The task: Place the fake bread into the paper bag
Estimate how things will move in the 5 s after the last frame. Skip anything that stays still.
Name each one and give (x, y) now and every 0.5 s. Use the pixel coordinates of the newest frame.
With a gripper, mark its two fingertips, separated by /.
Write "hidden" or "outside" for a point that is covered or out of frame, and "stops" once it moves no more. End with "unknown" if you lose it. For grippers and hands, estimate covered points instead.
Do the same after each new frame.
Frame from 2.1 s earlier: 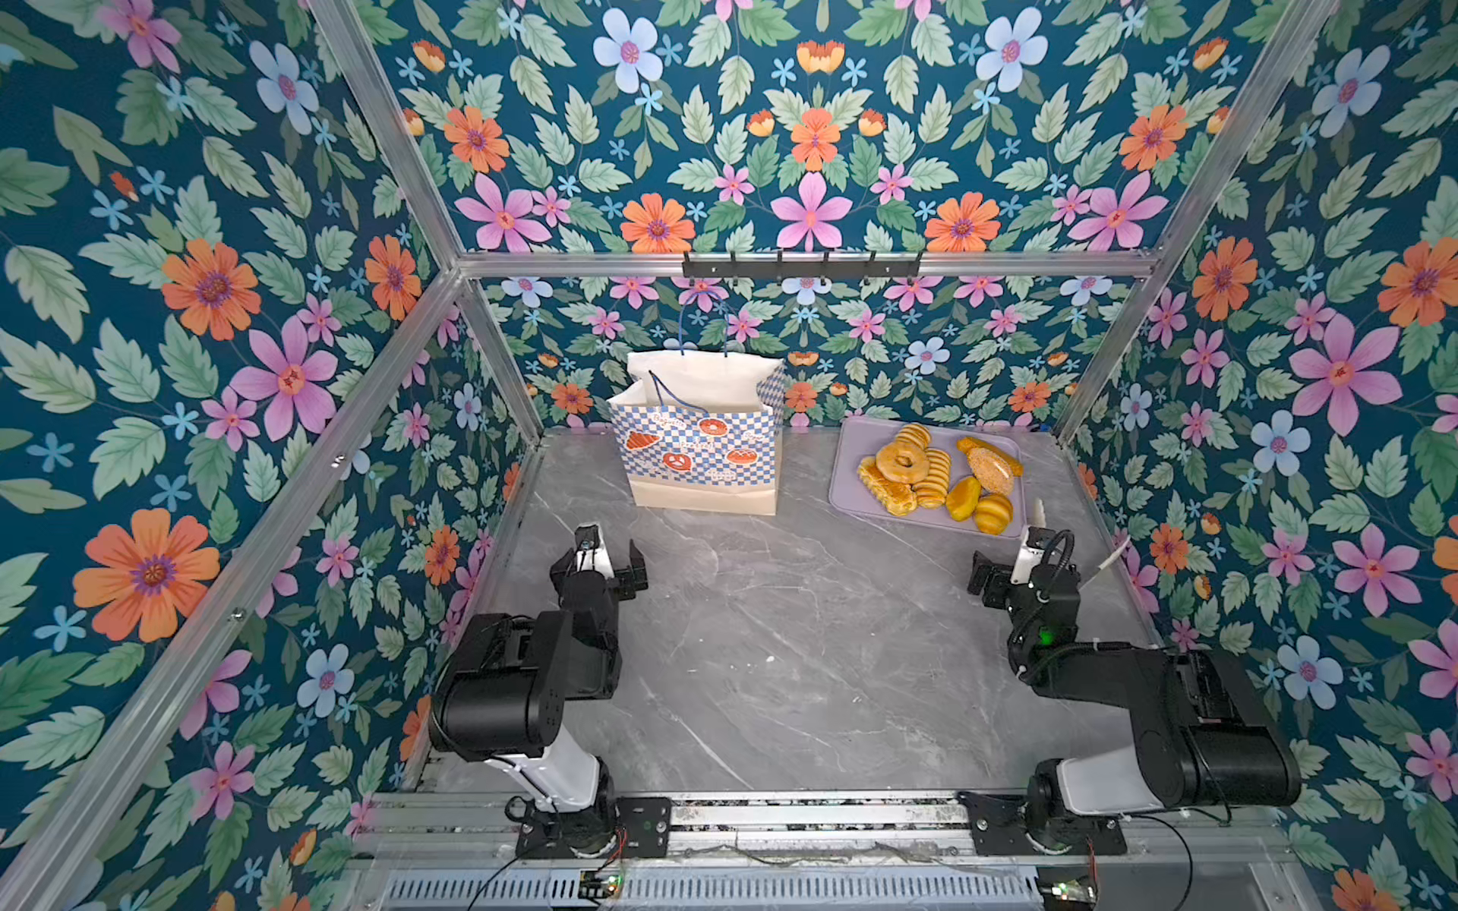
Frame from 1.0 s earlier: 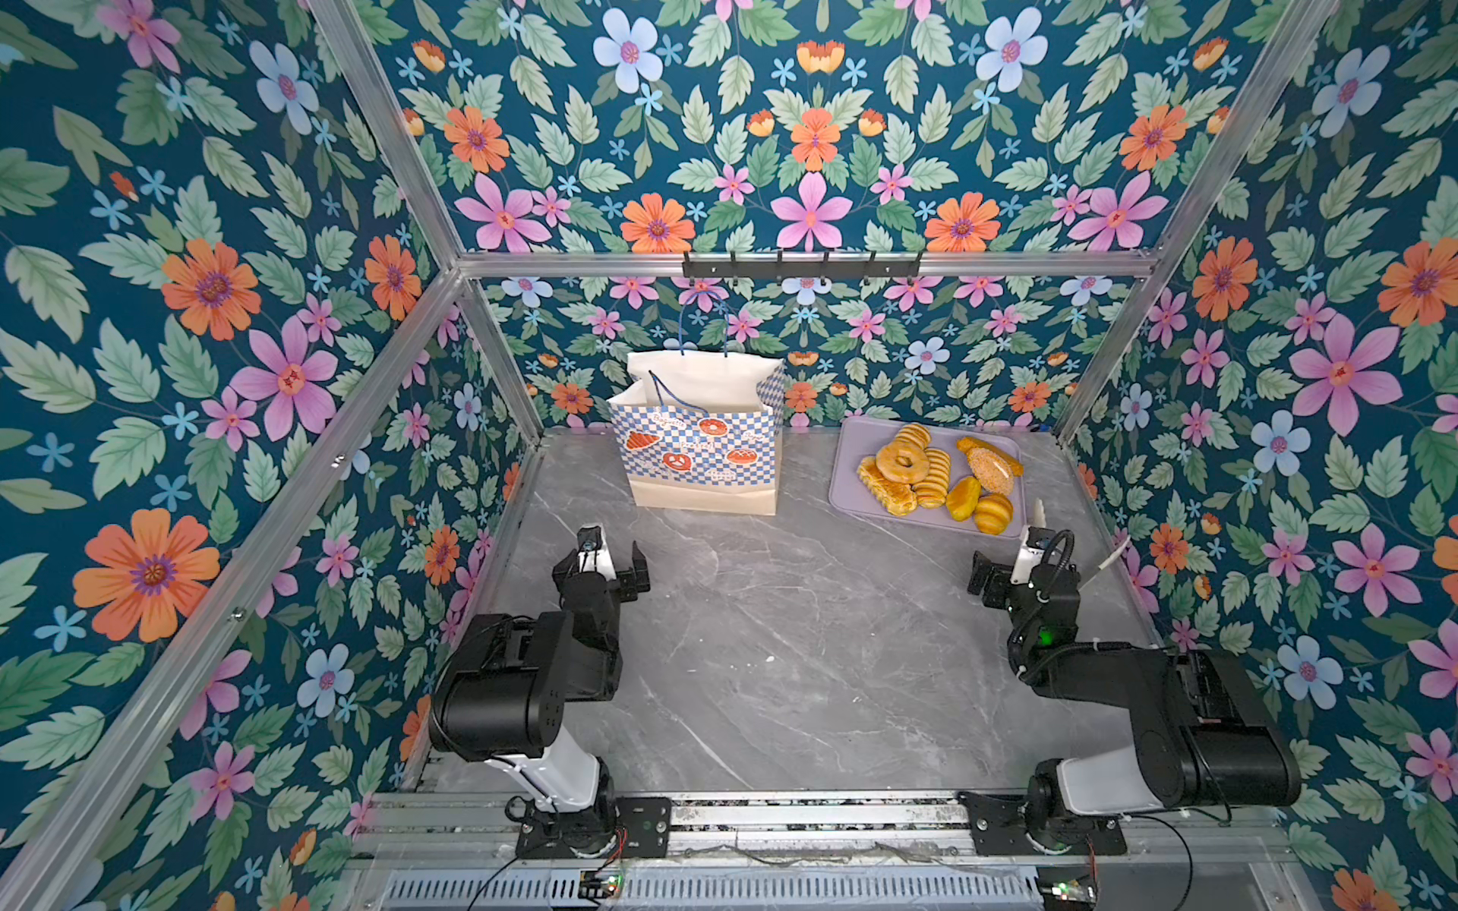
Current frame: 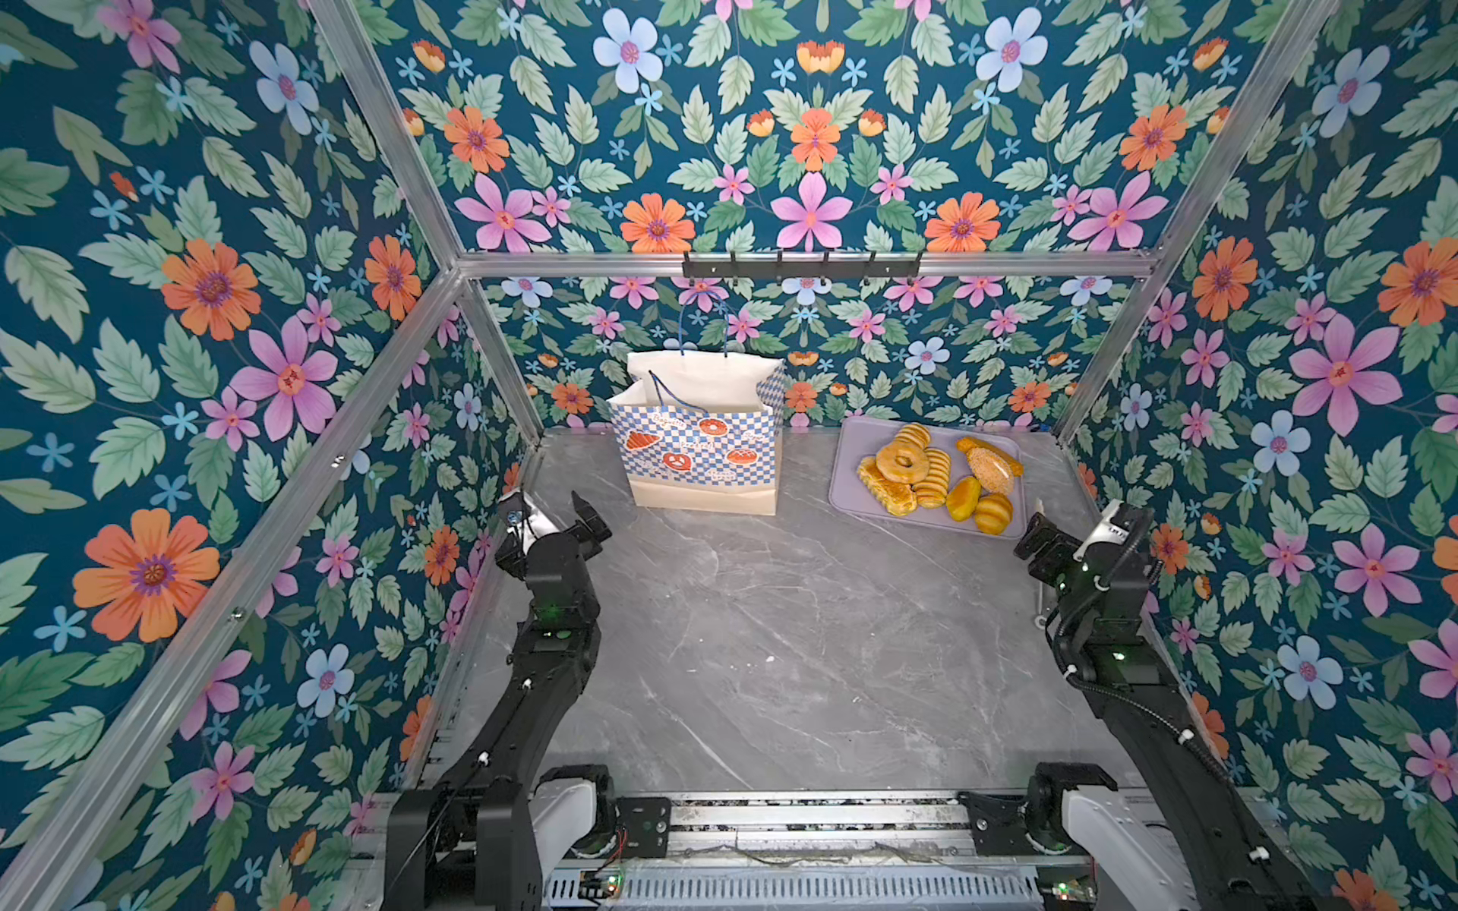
checkered paper bag: (699, 437) (699, 437) (699, 437) (699, 437) (699, 437) (698, 438) (697, 440) (697, 440) (695, 443) (684, 471) (702, 517)
left gripper: (522, 499)/(574, 492) (552, 462)/(593, 470) (582, 425)/(612, 448) (606, 389)/(626, 417) (624, 353)/(638, 380) (654, 371)/(659, 403) (648, 372)/(652, 404) (638, 376)/(641, 405) (628, 392)/(631, 404) (615, 430)/(620, 442) (617, 478)/(622, 490)
right gripper: (1018, 547)/(1041, 515) (1005, 529)/(1029, 500) (992, 511)/(1016, 484) (965, 498)/(990, 474) (929, 490)/(955, 467) (911, 505)/(937, 481) (906, 515)/(933, 490) (904, 517)/(932, 492) (901, 517)/(929, 492) (886, 517)/(914, 494) (838, 526)/(863, 499)

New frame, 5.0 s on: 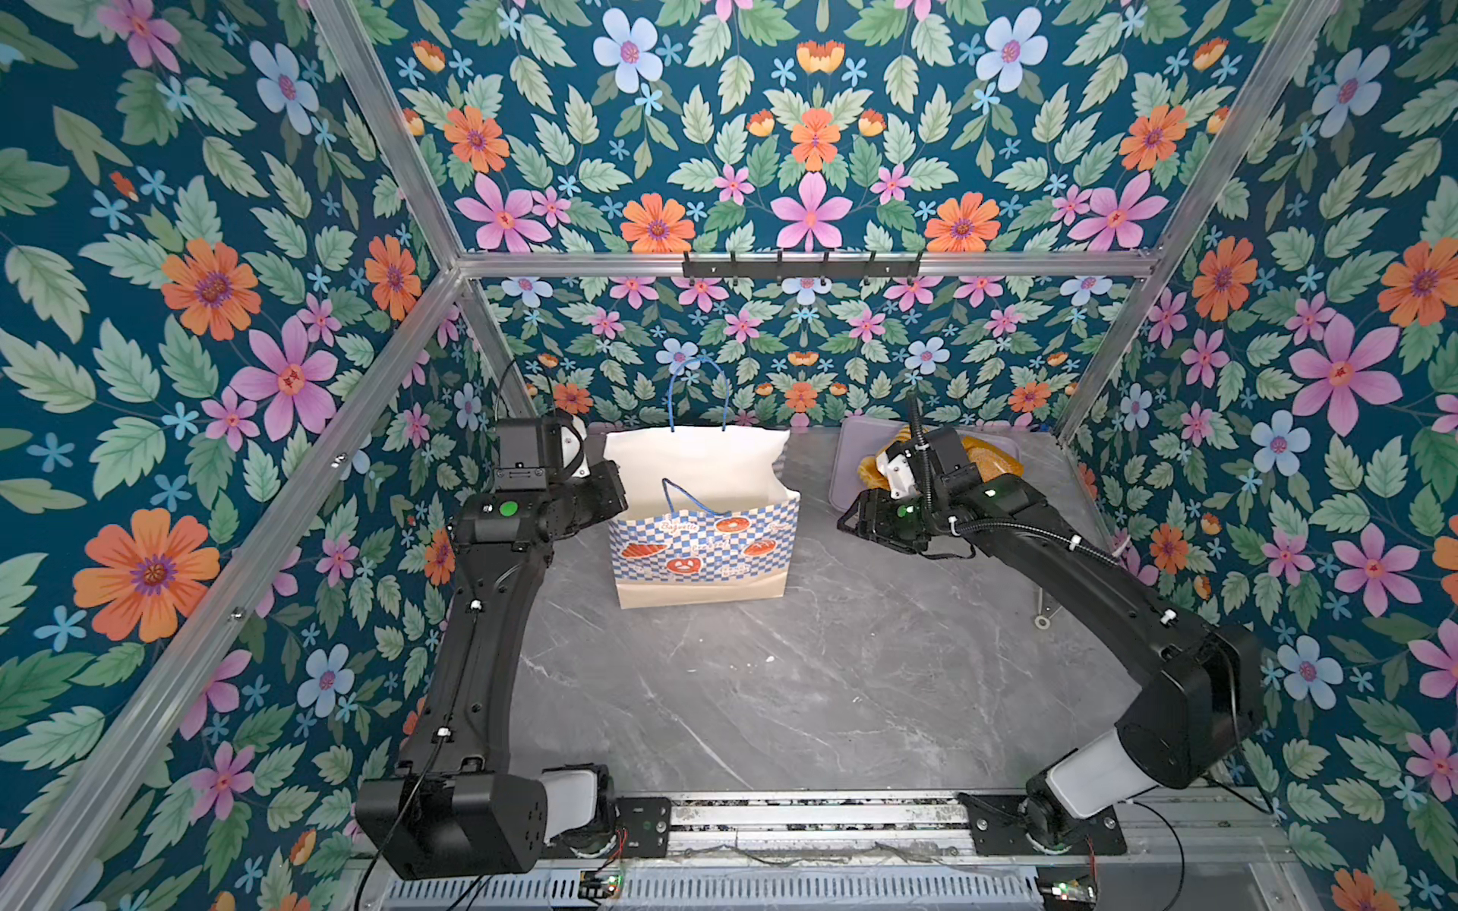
checkered paper bag: (702, 517) (690, 533) (679, 549) (646, 553) (639, 553) (640, 553) (652, 551) (677, 547) stops
lilac tray: (925, 476) (925, 476) (925, 476) (925, 476) (925, 476) (925, 476) (925, 476) (925, 476) (925, 476) (919, 478) (897, 498)
ring-shaped bread: (902, 462) (902, 462) (902, 462) (902, 462) (902, 462) (902, 462) (902, 462) (902, 462) (902, 462) (894, 467) (872, 488)
oblong flaky pastry: (884, 485) (884, 485) (884, 485) (884, 485) (884, 485) (884, 485) (884, 485) (884, 485) (884, 485) (878, 491) (861, 518)
ridged bread roll: (909, 449) (909, 449) (909, 449) (909, 449) (909, 449) (909, 449) (909, 449) (909, 449) (909, 449) (898, 451) (871, 472)
ridged bread roll: hidden hidden (932, 476) (932, 476) (932, 476) (932, 476) (932, 476) (932, 476) (932, 476) (923, 478) (903, 497)
pale-topped croissant bread: (989, 465) (989, 465) (989, 465) (989, 465) (989, 465) (989, 465) (989, 465) (989, 465) (989, 465) (982, 467) (957, 479)
left gripper: (617, 478)/(622, 490) (594, 465)/(599, 476) (570, 452)/(576, 463) (511, 469)/(524, 483) (499, 532)/(518, 548) (526, 594)/(547, 610) (563, 549)/(581, 565) (586, 510)/(597, 524) (583, 536)/(599, 549) (581, 535)/(597, 549) (570, 527)/(586, 541)
right gripper: (838, 526)/(863, 499) (799, 563)/(821, 535) (760, 600)/(778, 571) (715, 637)/(732, 604) (767, 612)/(784, 580) (872, 553)/(886, 526) (848, 510)/(861, 483) (827, 494)/(838, 467) (821, 501)/(830, 473) (809, 505)/(816, 486) (796, 541)/(801, 524)

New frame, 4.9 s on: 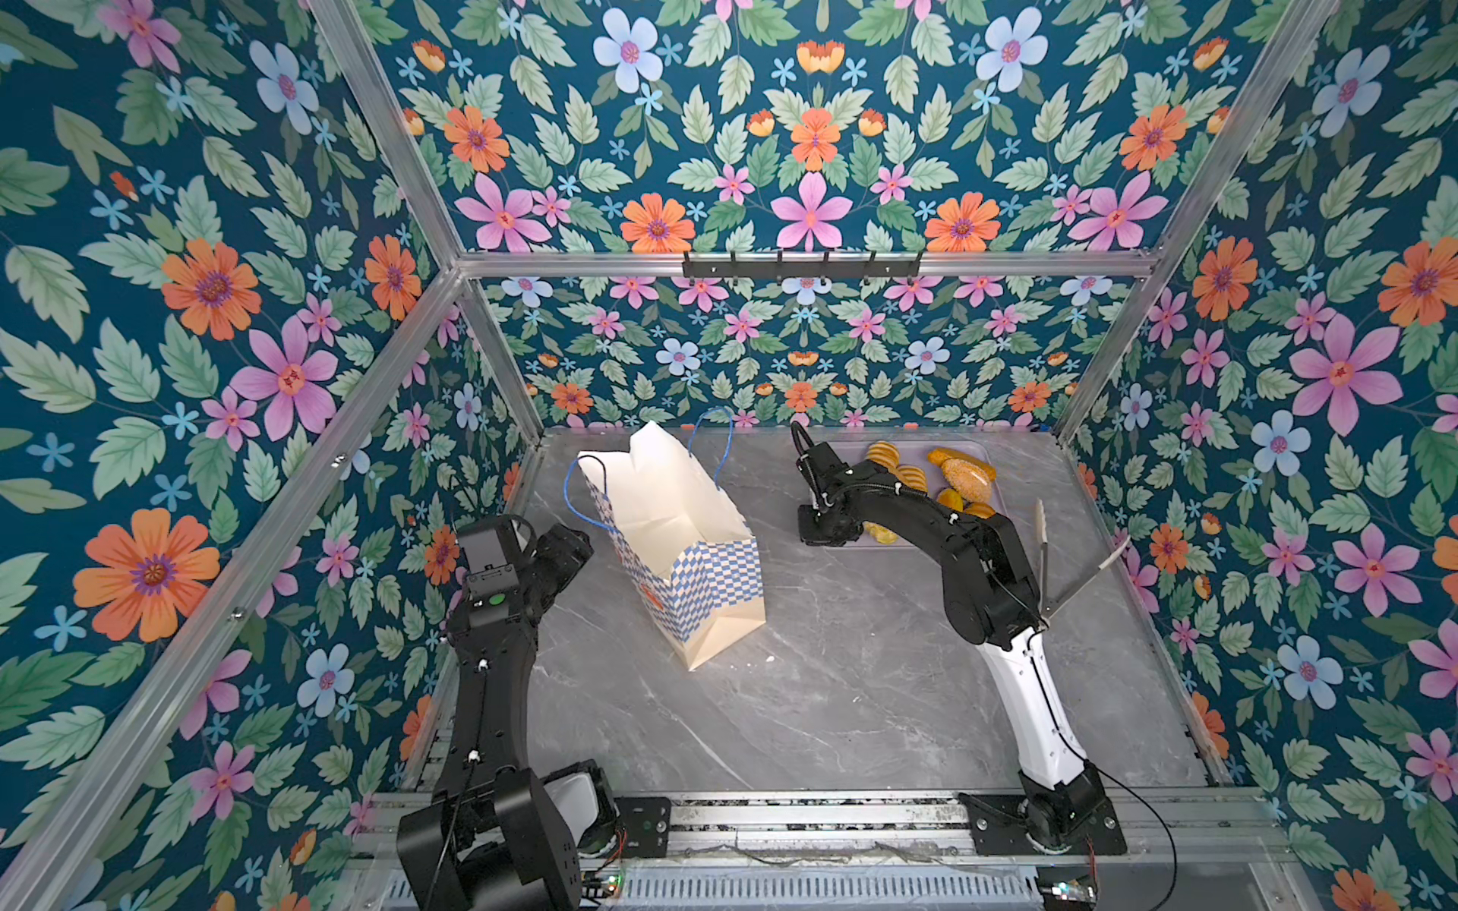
lilac tray: (902, 494) (877, 515) (863, 533) stops
ring-shaped bread: (877, 483) (850, 508) (834, 531) stops
oblong flaky pastry: (866, 512) (841, 542) (827, 558) stops
ridged bread roll: (877, 467) (845, 494) (829, 508) stops
ridged bread roll: (909, 492) (879, 517) (868, 533) stops
smooth oval bun: (945, 508) (920, 531) (909, 549) stops
small striped bun: (977, 522) (955, 540) hidden (941, 556) stops
pale-topped croissant bread: (964, 476) (932, 492) (918, 501) stops
left gripper: (576, 531)/(592, 544) (544, 510)/(560, 528) (538, 499)/(556, 517) (547, 494)/(567, 519) (595, 501)/(617, 537) (616, 511)/(637, 545) (622, 512)/(641, 545) (601, 499)/(624, 538) stops
right gripper: (802, 533)/(806, 517) (774, 572)/(779, 553) (752, 565)/(759, 540) (811, 537)/(825, 508) (965, 557)/(982, 526) (1022, 595)/(1049, 566) (1020, 577)/(1056, 551) (1016, 569)/(1059, 548) (1014, 560)/(1059, 542) (1023, 556)/(1059, 540) (1029, 567)/(1059, 547)

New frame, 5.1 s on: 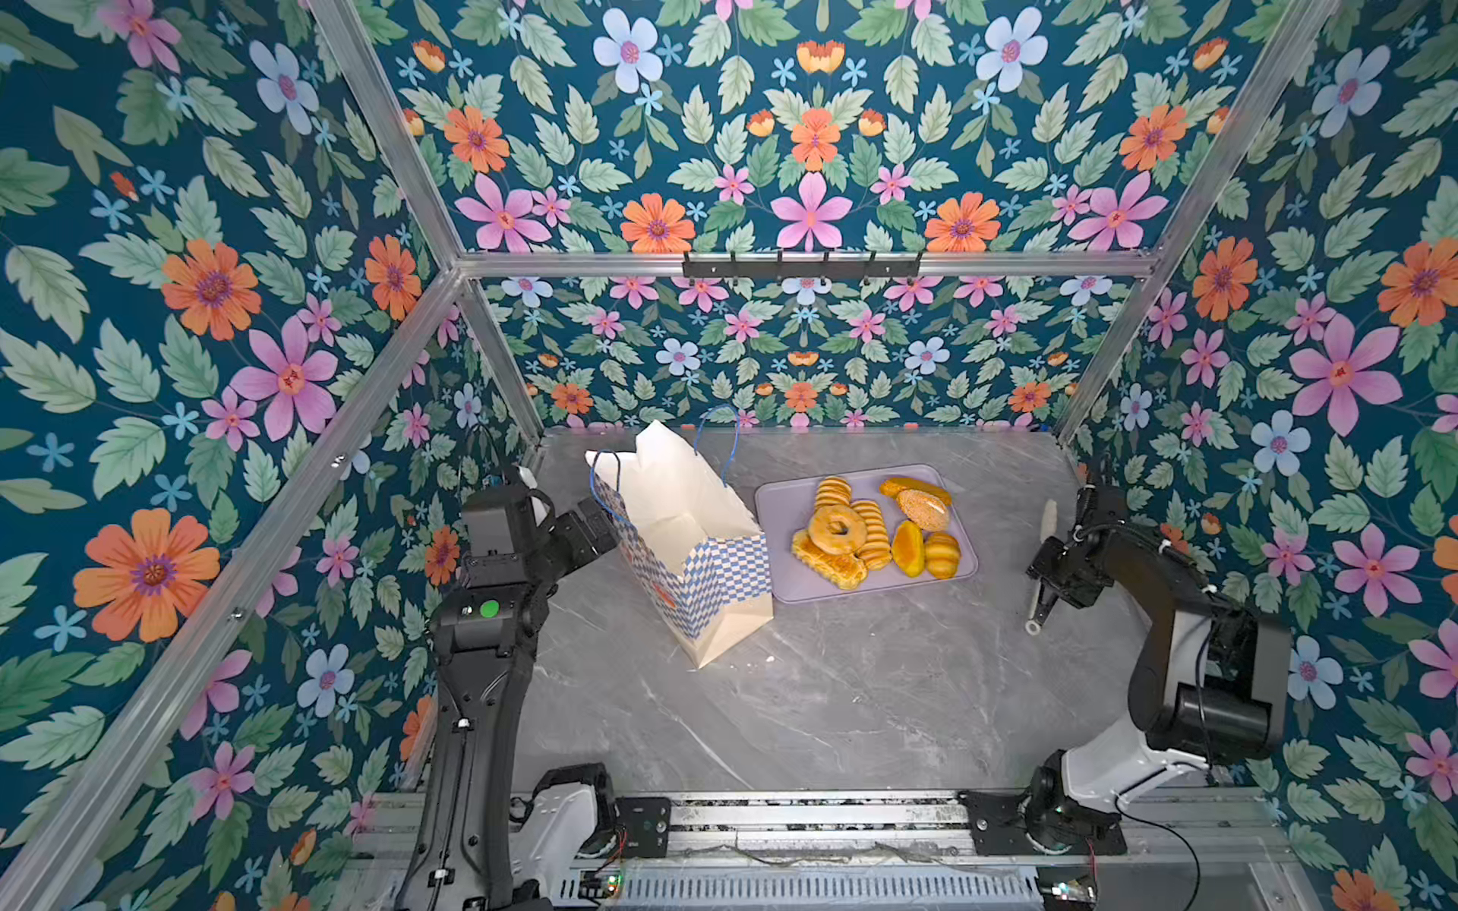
white-tipped tongs: (1053, 567) (1037, 562) (1017, 565) (996, 535) (989, 523) (976, 522) (937, 532) (908, 537) (893, 538) stops
left gripper: (595, 499)/(617, 540) (594, 498)/(617, 539) (592, 497)/(615, 538) (598, 506)/(622, 548) (623, 509)/(646, 547) (644, 498)/(664, 533) (627, 497)/(641, 532) (610, 499)/(619, 528) (595, 497)/(604, 522) (602, 495)/(611, 518) (611, 501)/(617, 522)
right gripper: (1030, 569)/(1059, 549) (1014, 570)/(1047, 548) (999, 576)/(1033, 555) (978, 550)/(1010, 530) (972, 540)/(1003, 519) (960, 540)/(989, 519) (924, 548)/(950, 525) (897, 553)/(919, 527) (883, 552)/(903, 525) (881, 555)/(898, 529) (879, 558)/(893, 535)

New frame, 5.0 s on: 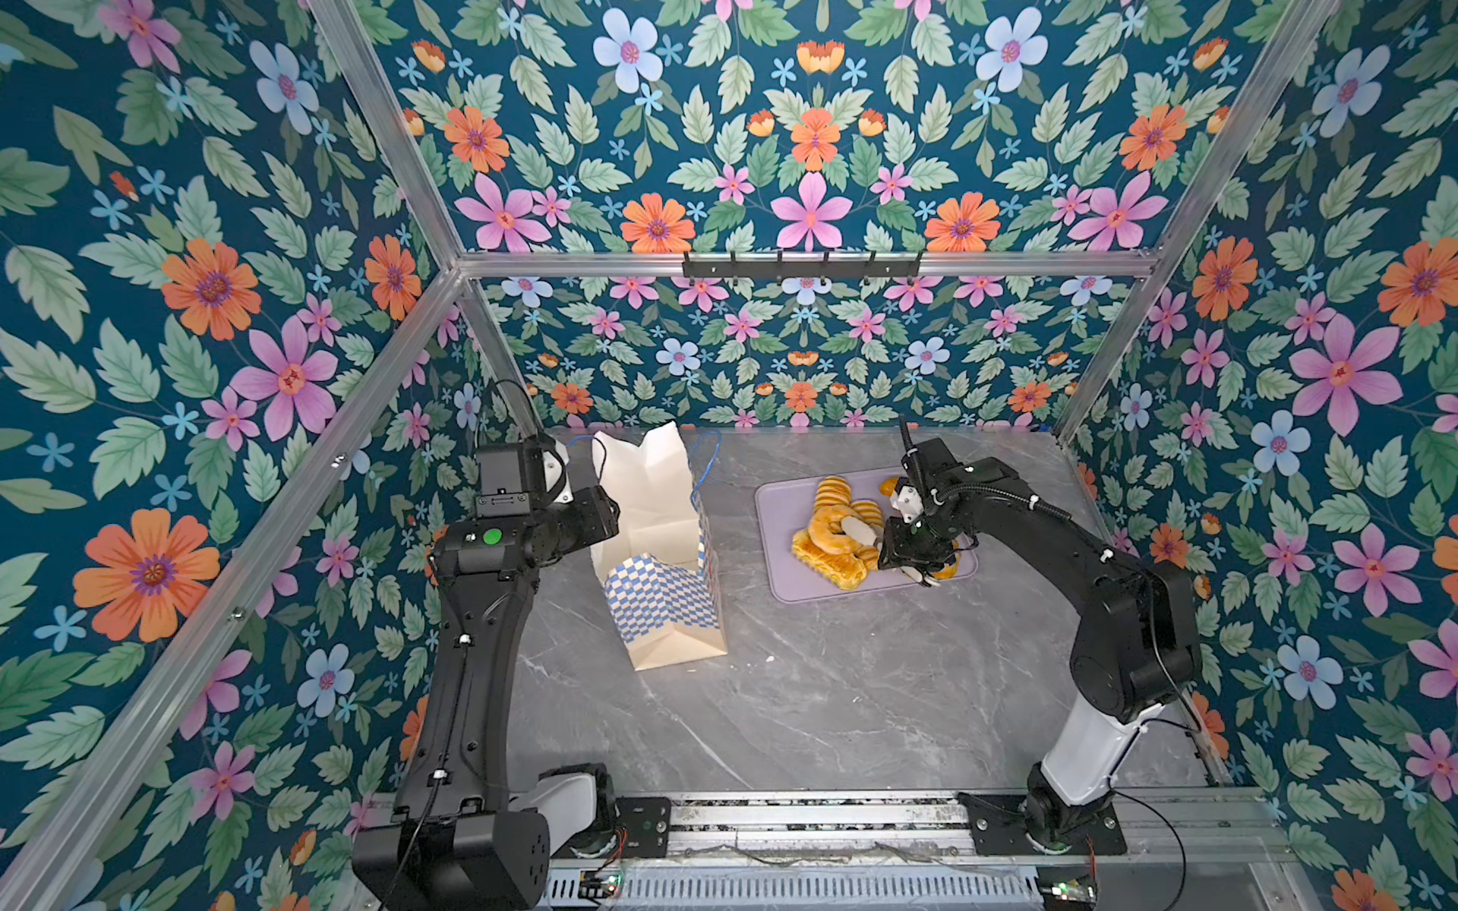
ring-shaped bread: (836, 528) (845, 500) (856, 468) (842, 433) (762, 414) (663, 421) (637, 449) (649, 470) hidden hidden hidden
white-tipped tongs: (886, 547) (898, 530) (913, 511) (906, 488) (837, 471) (743, 471) (714, 490) (720, 504) (727, 509) (729, 510) (730, 498)
right gripper: (879, 558)/(893, 535) (889, 543)/(906, 520) (901, 526)/(921, 503) (893, 505)/(916, 482) (827, 491)/(851, 468) (738, 494)/(761, 471) (712, 512)/(732, 488) (720, 525)/(737, 498) (727, 530)/(743, 501) stops

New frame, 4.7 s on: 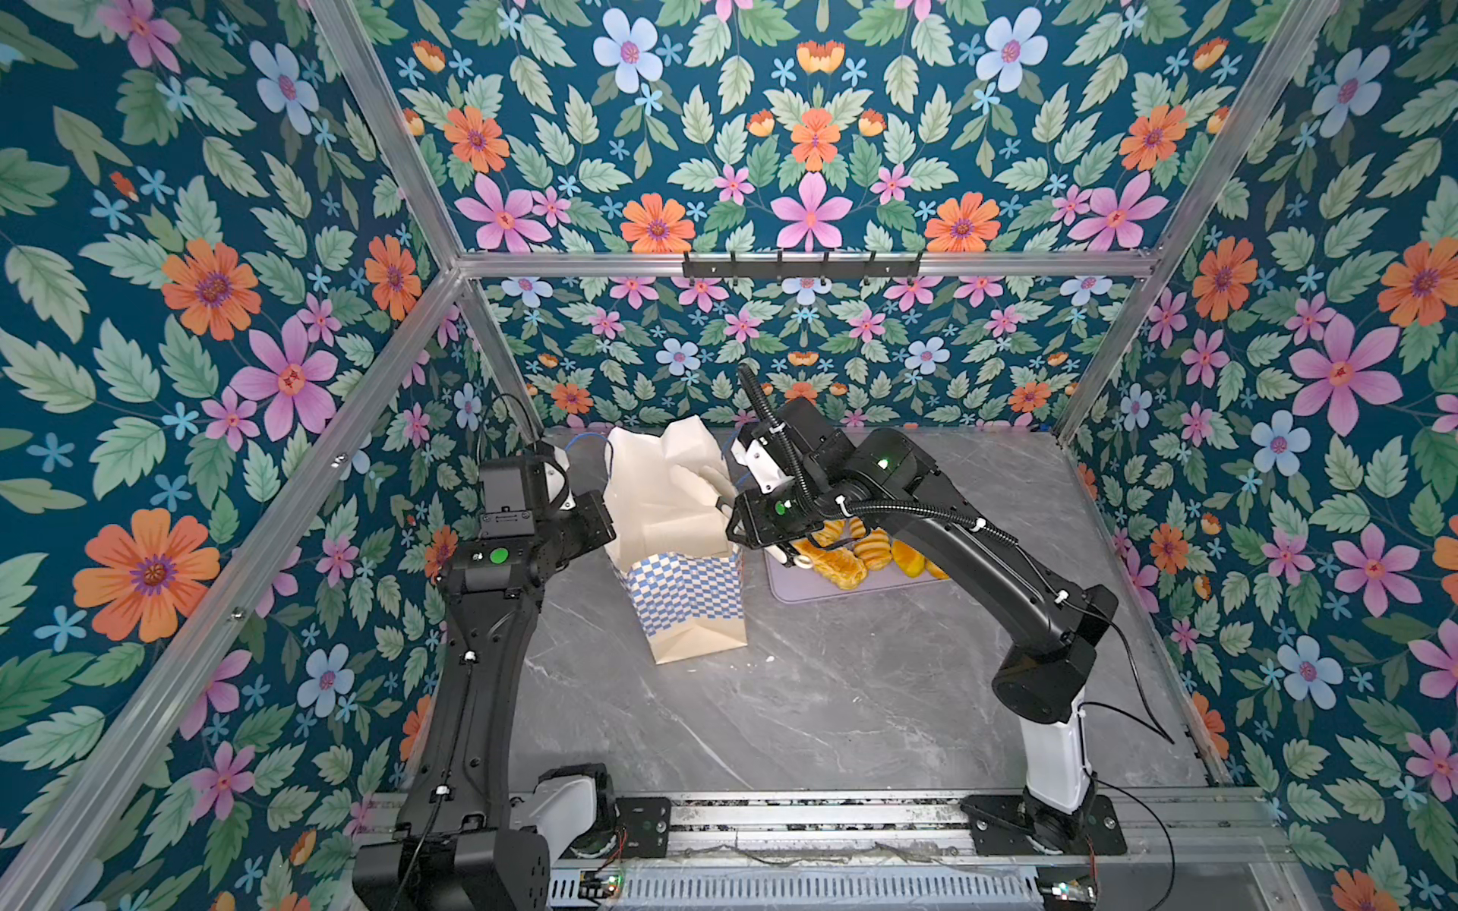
white-tipped tongs: (729, 510) (731, 490) (783, 470) (857, 469) (923, 505) (913, 553) (905, 580) (899, 588) stops
right gripper: (729, 533)/(745, 501) (731, 517)/(752, 485) (777, 497)/(802, 469) (844, 493)/(872, 467) (906, 522)/(934, 495) (898, 569)/(922, 541) (889, 597)/(913, 570) (883, 608)/(909, 579) (878, 608)/(902, 580) stops

